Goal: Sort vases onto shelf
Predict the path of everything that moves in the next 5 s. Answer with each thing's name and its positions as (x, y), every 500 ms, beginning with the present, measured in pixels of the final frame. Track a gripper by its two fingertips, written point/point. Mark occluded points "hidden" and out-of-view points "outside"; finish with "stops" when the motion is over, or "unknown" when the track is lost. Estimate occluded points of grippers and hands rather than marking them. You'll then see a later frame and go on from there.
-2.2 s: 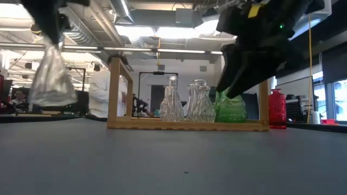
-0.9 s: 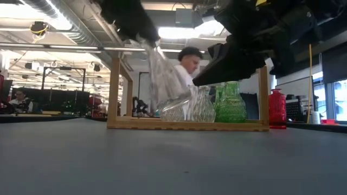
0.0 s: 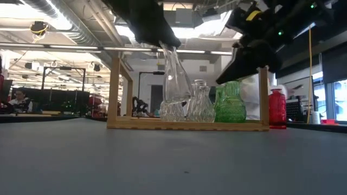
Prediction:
clear glass vase: (176, 74) (175, 85) (171, 99) (174, 99) (175, 100) stops
robot's left gripper: (176, 48)/(179, 45) (175, 65)/(179, 63) (172, 82)/(176, 81) (175, 81)/(179, 80) (176, 85)/(180, 84) (176, 87)/(180, 86) (175, 85)/(181, 84) (169, 49)/(174, 45) (130, 40)/(125, 28) (45, 26)/(33, 2) outside
robot's right gripper: (217, 83)/(217, 83) (221, 85)/(221, 85) (221, 85)/(221, 85) (221, 85)/(221, 85) (221, 85)/(221, 85) (221, 85)/(221, 85) (221, 85)/(221, 85) (215, 78)/(215, 78) (207, 62)/(205, 66) (209, 61)/(205, 68) (219, 76)/(213, 79)

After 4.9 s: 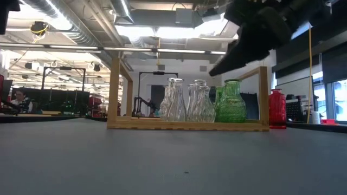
small red glass bottle: (1, 90) (1, 90) (1, 90) (17, 74) (57, 34) (128, 13) (141, 23) (148, 62) (148, 84) (149, 97) (150, 104)
robot's left gripper: outside outside outside outside (43, 17)/(33, 6) outside (134, 11)/(135, 5) (145, 50)/(147, 48) (147, 73)/(149, 72) (148, 86)/(150, 85) (148, 95)/(150, 94)

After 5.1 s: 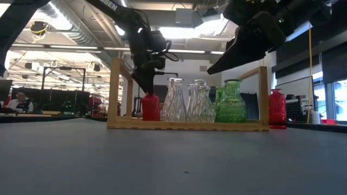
tall ribbed red bottle: (277, 109) (277, 109) (277, 109) (277, 109) (277, 109) (277, 109) (277, 109) (277, 109) (280, 108) (282, 97) (274, 73)
robot's left gripper: (149, 95)/(151, 95) (150, 96)/(153, 95) (151, 84)/(154, 84) (154, 40)/(155, 35) (126, 36)/(119, 24) (117, 55)/(110, 46) stops
robot's right gripper: (211, 71)/(208, 73) (211, 71)/(208, 73) (211, 71)/(208, 72) (216, 59)/(213, 62) (244, 47)/(252, 50) (258, 77)/(271, 77) (267, 93)/(281, 91) (270, 95)/(277, 94) (273, 94)/(279, 93) (276, 86)/(282, 85) (269, 58)/(274, 59)

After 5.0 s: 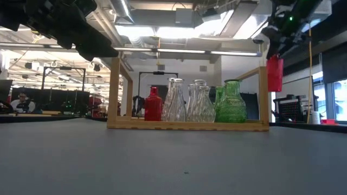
tall ribbed red bottle: (274, 73) (250, 51) (216, 44) (178, 43) (156, 60) (149, 78) (149, 93) (152, 100) (153, 102) stops
robot's right gripper: (269, 58)/(274, 59) (249, 35)/(254, 37) (215, 25)/(219, 28) (176, 21)/(180, 24) (154, 38)/(157, 41) (146, 58)/(150, 60) (145, 76)/(149, 77) (147, 82)/(152, 83) (146, 85)/(151, 86) (144, 85)/(151, 86) (148, 70)/(157, 71)

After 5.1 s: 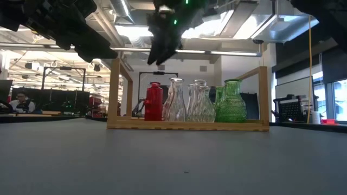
bulbous red glass vase: hidden hidden hidden hidden hidden hidden hidden hidden hidden (208, 50) (193, 60)
robot's left gripper: (117, 56)/(110, 46) (117, 56)/(110, 46) (116, 57)/(110, 46) (117, 55)/(111, 44) (118, 53)/(112, 41) (118, 53)/(112, 42) (118, 53)/(112, 42) (118, 53)/(112, 42) (118, 52)/(112, 41) (115, 66)/(110, 56) (121, 71)/(122, 65)
robot's right gripper: (150, 64)/(157, 65) (179, 30)/(183, 36) (230, 11)/(233, 18) (328, 38)/(332, 44) outside outside outside outside (289, 55)/(284, 62) (216, 34)/(214, 41) (201, 49)/(200, 53)

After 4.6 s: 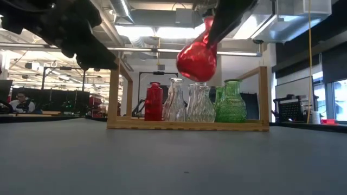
bulbous red glass vase: (200, 53) (191, 62) (178, 50) (162, 44) (147, 57) (144, 86) (146, 106) stops
robot's left gripper: (117, 67)/(114, 59) (121, 72)/(122, 66) (122, 73)/(124, 68) (101, 45)/(91, 28) (97, 51)/(89, 37) (97, 50)/(89, 37) (97, 50)/(89, 37) (97, 50)/(89, 37) (97, 50)/(89, 37) (100, 49)/(94, 36) (102, 54)/(97, 43)
robot's right gripper: (210, 40)/(209, 46) (199, 50)/(199, 54) (195, 47)/(195, 51) (174, 28)/(176, 33) (152, 46)/(156, 50) (148, 74)/(152, 77) (150, 95)/(154, 95) (152, 99)/(156, 99) (149, 99)/(155, 99) (149, 78)/(155, 80) (176, 34)/(177, 39)

